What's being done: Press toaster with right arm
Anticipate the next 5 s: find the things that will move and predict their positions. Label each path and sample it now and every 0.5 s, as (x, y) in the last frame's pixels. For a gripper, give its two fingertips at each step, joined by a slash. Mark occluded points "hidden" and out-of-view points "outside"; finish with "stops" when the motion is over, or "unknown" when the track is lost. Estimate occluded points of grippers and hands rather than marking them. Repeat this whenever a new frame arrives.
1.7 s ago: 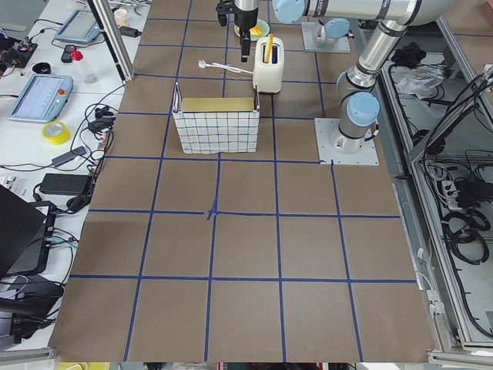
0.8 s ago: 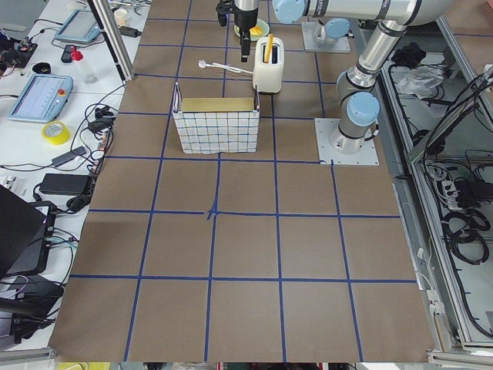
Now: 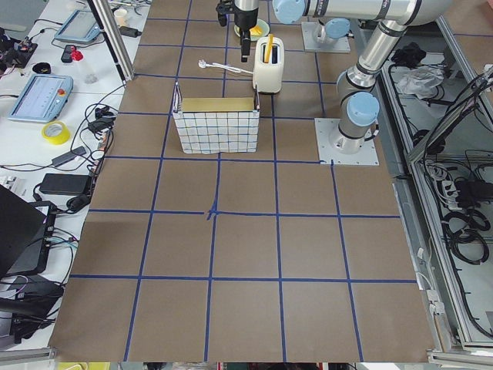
right gripper: outside outside outside (268, 31)/(269, 29) (268, 33)/(269, 31) (268, 35)/(269, 34) (268, 38)/(269, 36) (268, 41)/(269, 39) (268, 43)/(268, 41) (266, 44)/(267, 42) (263, 39)/(264, 38)

